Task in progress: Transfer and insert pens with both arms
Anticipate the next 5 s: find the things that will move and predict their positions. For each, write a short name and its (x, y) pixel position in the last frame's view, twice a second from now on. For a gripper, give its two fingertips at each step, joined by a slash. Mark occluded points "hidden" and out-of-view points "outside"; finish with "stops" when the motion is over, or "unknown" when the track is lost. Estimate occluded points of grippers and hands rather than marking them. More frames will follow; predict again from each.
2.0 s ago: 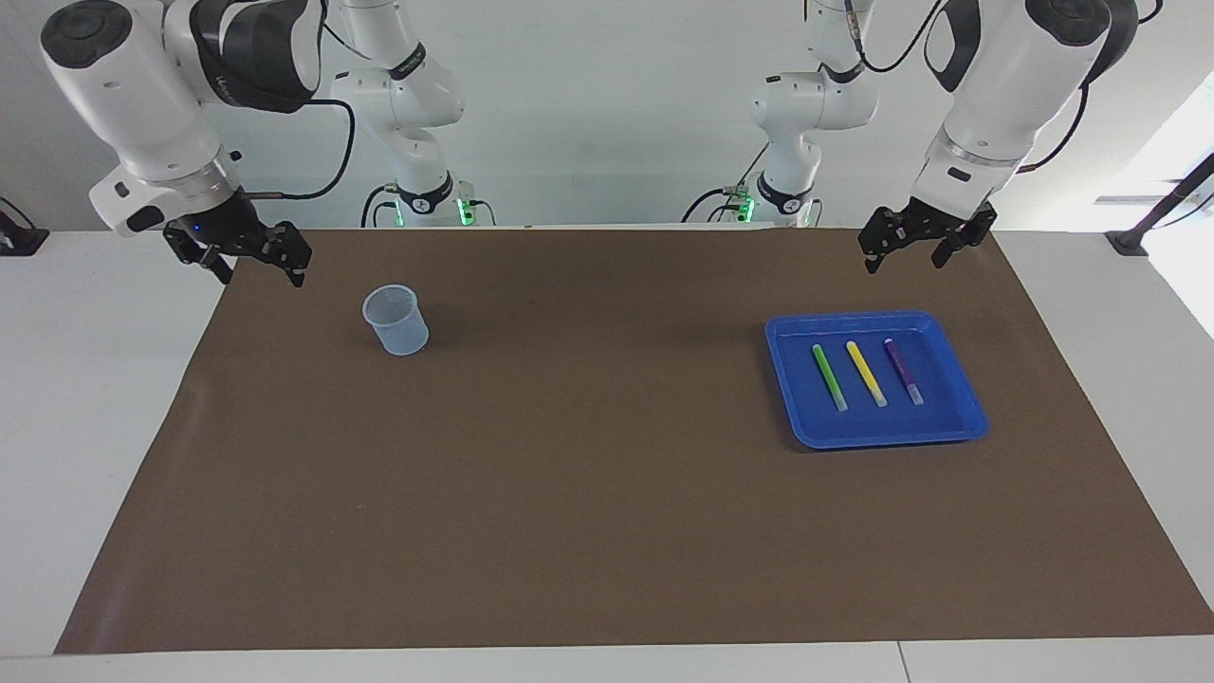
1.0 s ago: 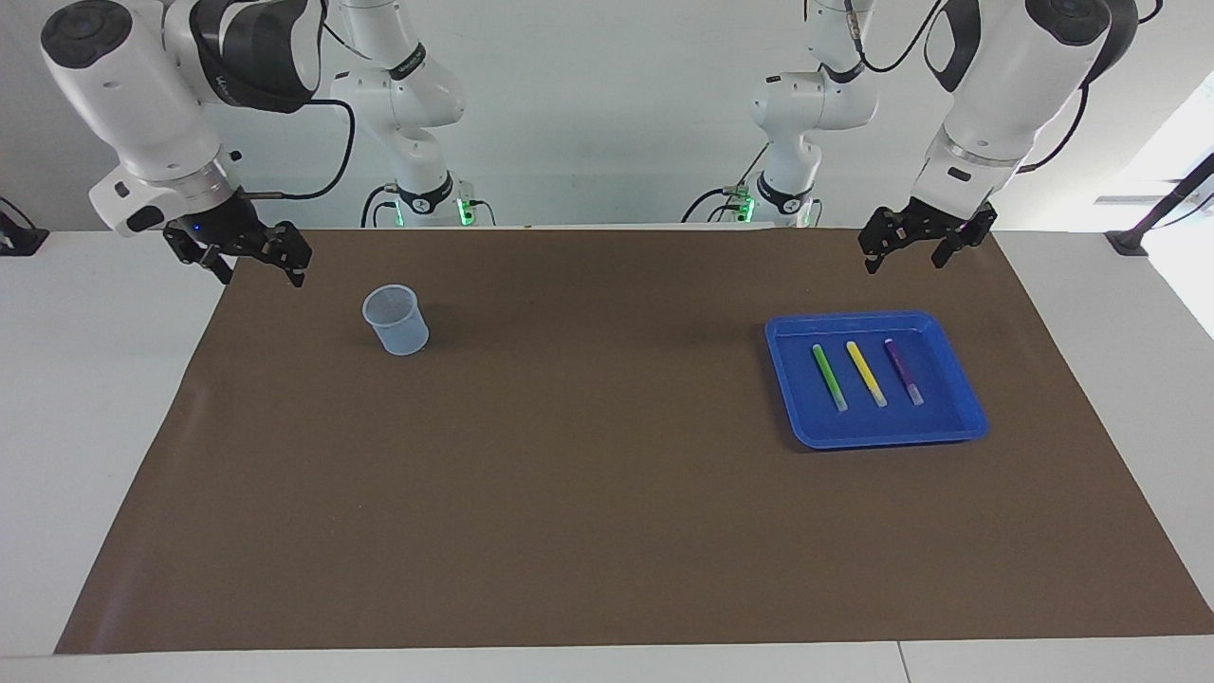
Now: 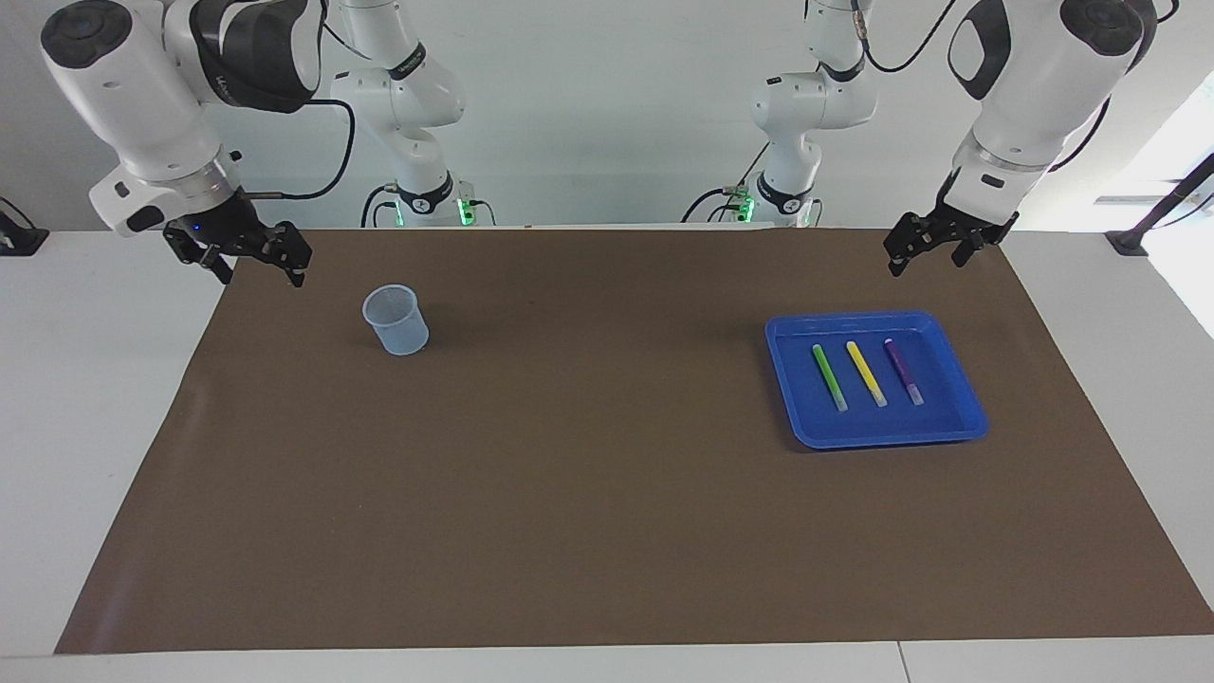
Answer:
robot's left gripper: (895, 271)/(953, 262) (900, 279)/(958, 270) (896, 286)/(955, 277) (887, 281)/(946, 274) (888, 282)/(947, 274) (909, 294)/(965, 288) (914, 334)/(965, 327) (906, 361)/(954, 356) (902, 380)/(951, 379) (892, 382)/(939, 383) (890, 382)/(932, 385)

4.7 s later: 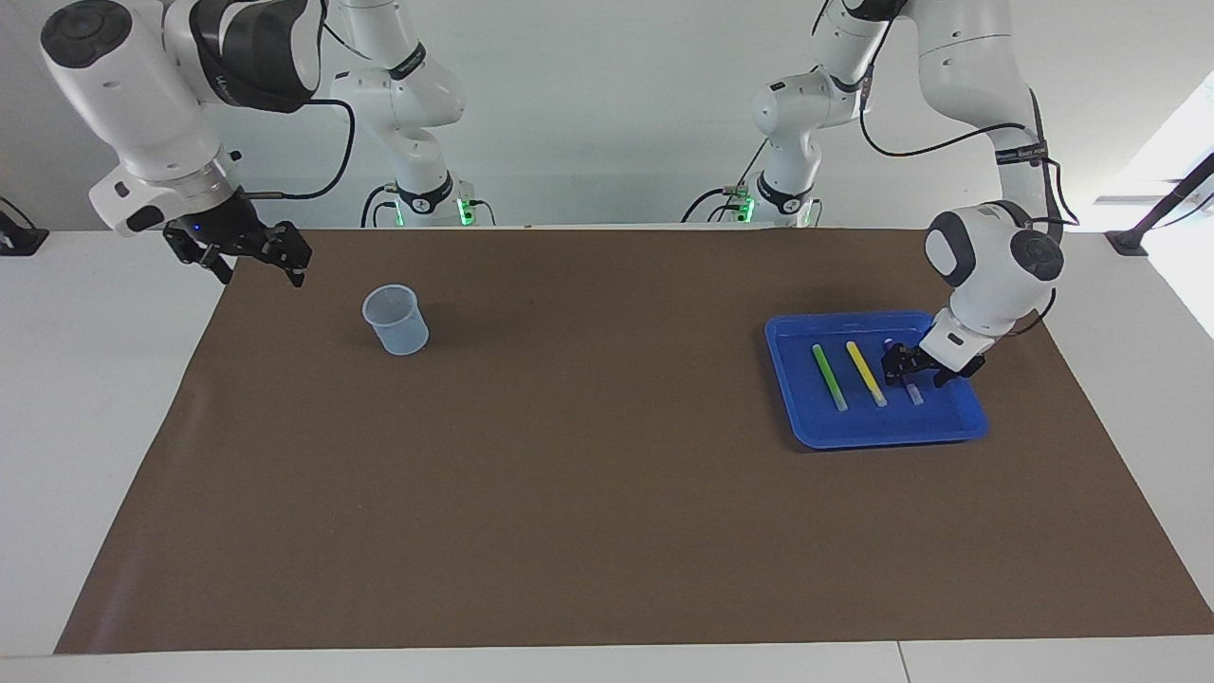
purple pen: (903, 372) (903, 372) (905, 372) (907, 372) (907, 365) (866, 350) (771, 316) (674, 280) (602, 269) (552, 262) (534, 259)
robot's left gripper: (888, 383)/(933, 384) (891, 382)/(930, 385) (900, 385)/(915, 386) (903, 385)/(912, 386) (909, 384)/(918, 384) (873, 366)/(882, 364) (773, 334)/(778, 329) (680, 298)/(684, 291) (605, 291)/(606, 283) (559, 279)/(559, 271) (541, 274)/(540, 265)
robot's right gripper: (231, 279)/(298, 282) (231, 279)/(298, 282) (231, 279)/(298, 282) (231, 279)/(298, 282) (231, 279)/(298, 282) (231, 279)/(298, 282) (231, 279)/(298, 282) (234, 278)/(301, 279) (346, 272)/(397, 254) (443, 259)/(492, 235) (481, 261)/(527, 242)

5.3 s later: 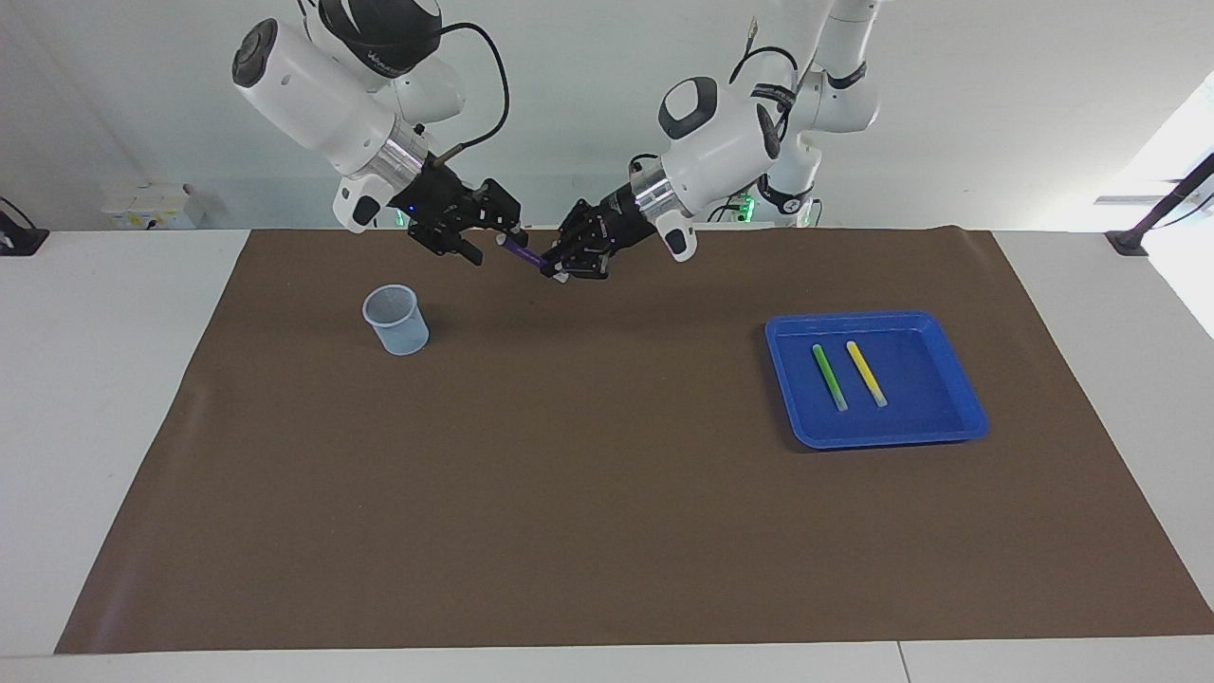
purple pen: (531, 258) (531, 258) (529, 258) (527, 260) (524, 261) (509, 267) (440, 276) (367, 284) (378, 307) (392, 328) (398, 330)
robot's left gripper: (541, 275)/(540, 266) (541, 276)/(539, 267) (539, 276)/(537, 267) (539, 277)/(537, 268) (535, 276)/(533, 268) (540, 282)/(529, 250) (584, 304)/(576, 259) (666, 326)/(670, 284) (746, 340)/(767, 307) (843, 349)/(886, 336) (862, 383)/(909, 379)
robot's right gripper: (482, 260)/(525, 243) (492, 256)/(526, 243) (499, 255)/(523, 245) (502, 254)/(522, 246) (507, 250)/(516, 247) (492, 256)/(502, 252) (373, 265)/(385, 262) (350, 276)/(361, 274) (361, 293)/(371, 291) (351, 299)/(389, 292) (342, 301)/(397, 289)

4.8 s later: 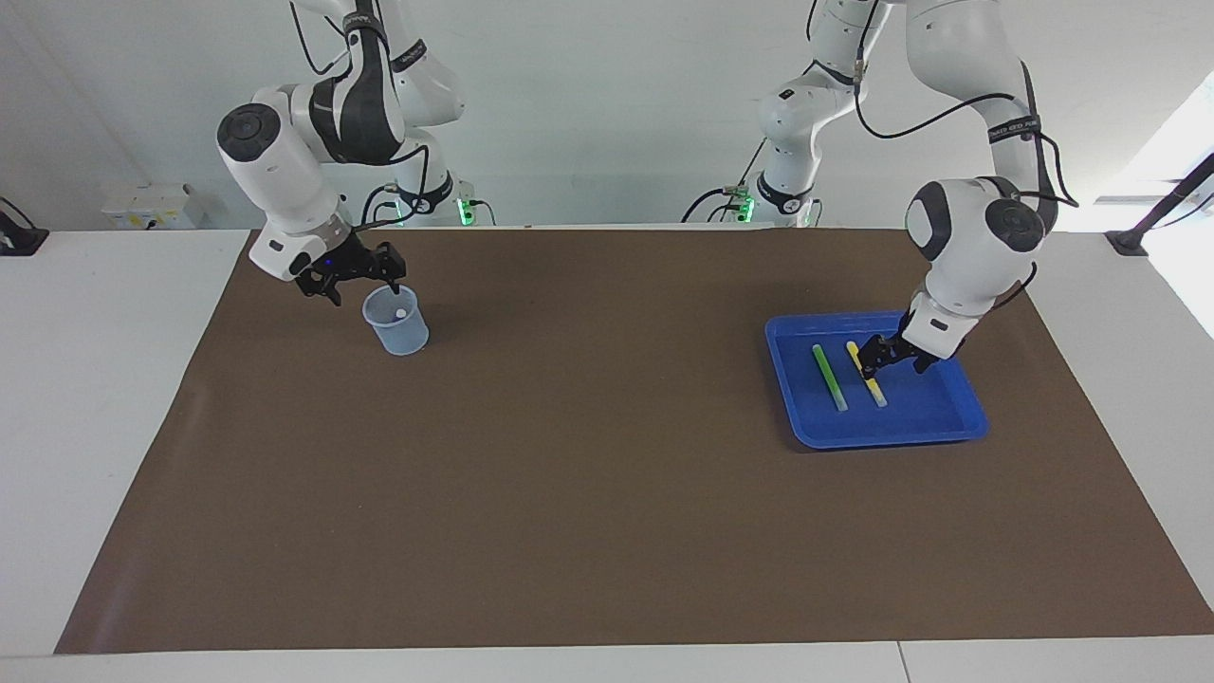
yellow pen: (867, 374) (867, 374) (867, 374) (868, 374) (870, 370) (796, 350) (691, 314) (633, 295) (624, 292) stops
robot's left gripper: (866, 376)/(914, 369) (856, 389)/(897, 386) (851, 386)/(884, 382) (862, 386)/(870, 385) (874, 382)/(882, 380) (808, 368)/(813, 362) (688, 326)/(689, 318) (630, 306)/(631, 298) stops
robot's right gripper: (342, 301)/(396, 290) (374, 294)/(427, 280) (484, 266)/(529, 253) (514, 258)/(554, 246) (528, 254)/(567, 242) (541, 259)/(580, 245) (575, 264)/(608, 250) (591, 265)/(621, 252) (593, 267)/(619, 255) (591, 279)/(611, 270) (593, 281)/(611, 274)

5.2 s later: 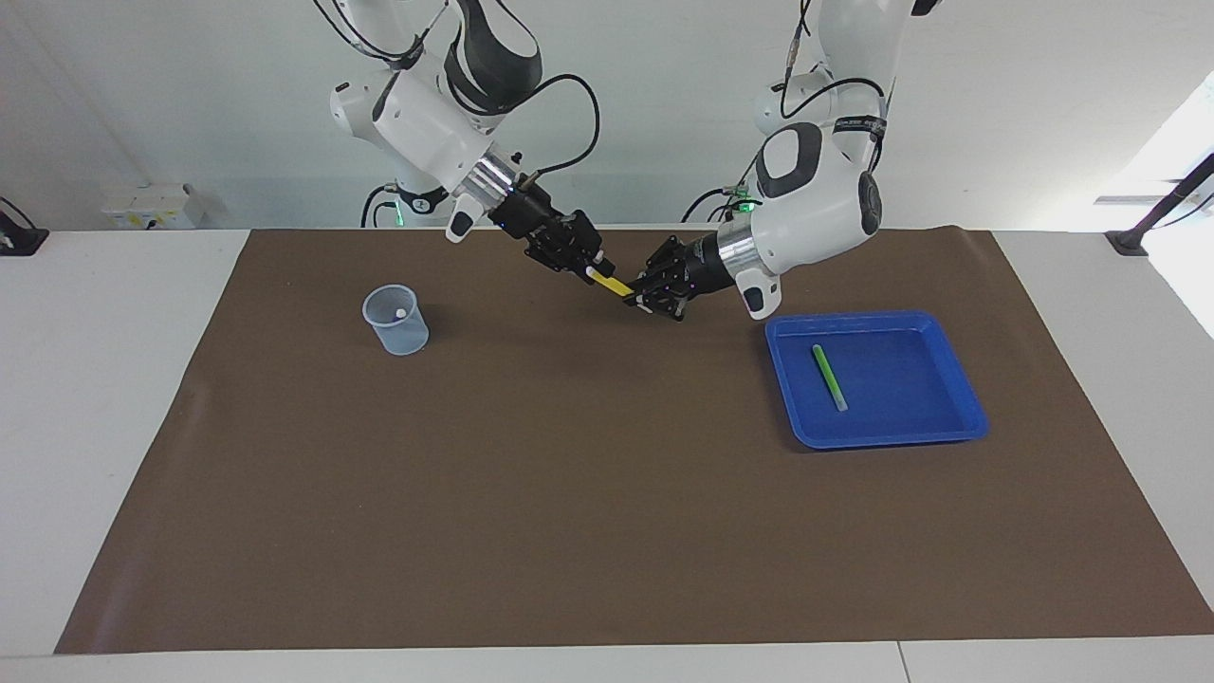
yellow pen: (620, 290) (618, 290) (529, 283) (401, 272) (381, 293) (387, 306) (388, 319) stops
robot's left gripper: (625, 303)/(626, 295) (627, 304)/(627, 295) (636, 319)/(637, 274) (693, 346)/(699, 302) (780, 367)/(792, 329) (822, 368)/(861, 350) (831, 381)/(882, 384) (818, 384)/(866, 389) (816, 384)/(849, 387) (826, 386)/(835, 387) (837, 384)/(845, 384)
robot's right gripper: (595, 280)/(611, 274) (599, 281)/(606, 278) (553, 276)/(562, 273) (391, 266)/(402, 263) (367, 286)/(378, 283) (372, 293)/(387, 288) (385, 291)/(436, 269) (493, 261)/(532, 243) (556, 247)/(595, 235) (565, 246)/(602, 234) (568, 249)/(604, 238)

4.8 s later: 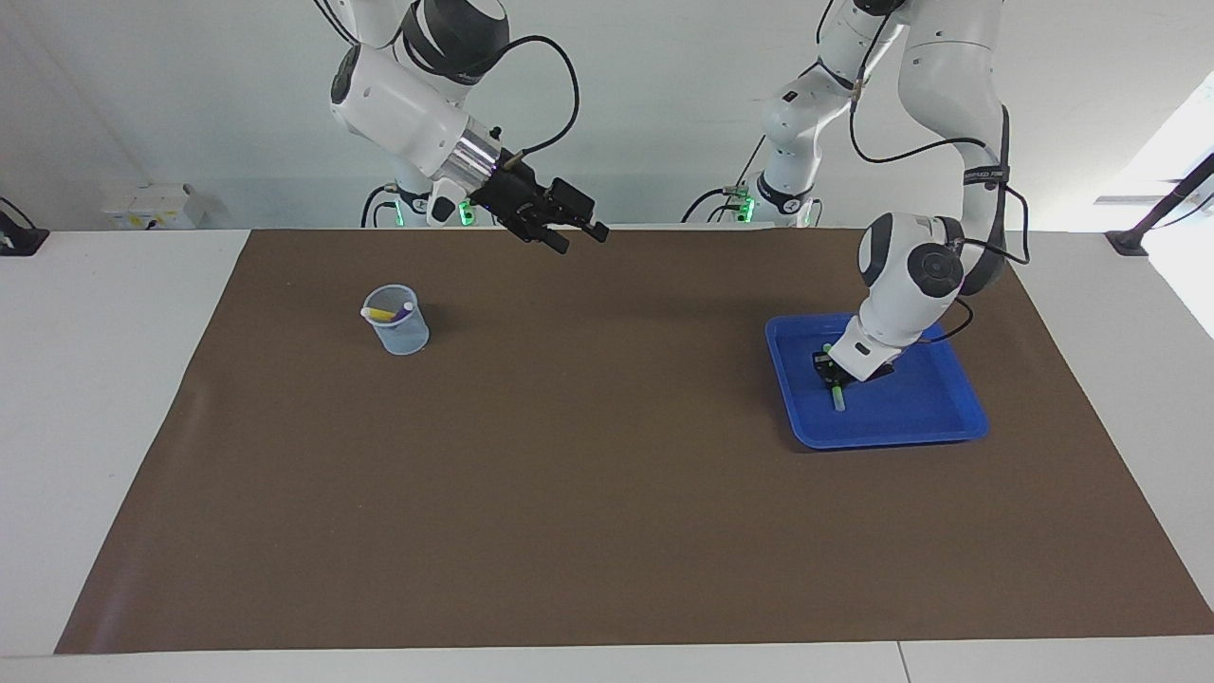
green pen: (833, 378) (837, 359) (747, 326) (681, 302) (647, 288) (634, 281) (630, 279) (632, 281) (628, 283) (474, 269) (385, 283)
robot's left gripper: (828, 386)/(836, 387) (835, 370)/(843, 368) (737, 333)/(741, 326) (676, 313)/(678, 304) (653, 301)/(653, 292) (635, 291)/(635, 283) (635, 292)/(635, 283) (637, 293)/(637, 284) (639, 303)/(639, 273) (667, 320)/(676, 279) (760, 324)/(789, 292)
robot's right gripper: (568, 249)/(604, 238) (567, 252)/(604, 241) (581, 258)/(618, 247) (592, 263)/(627, 250) (600, 264)/(634, 252) (611, 269)/(636, 260) (606, 273)/(629, 266) (615, 275)/(622, 273) (612, 275)/(619, 273) (465, 265)/(475, 262) (376, 279)/(387, 276)

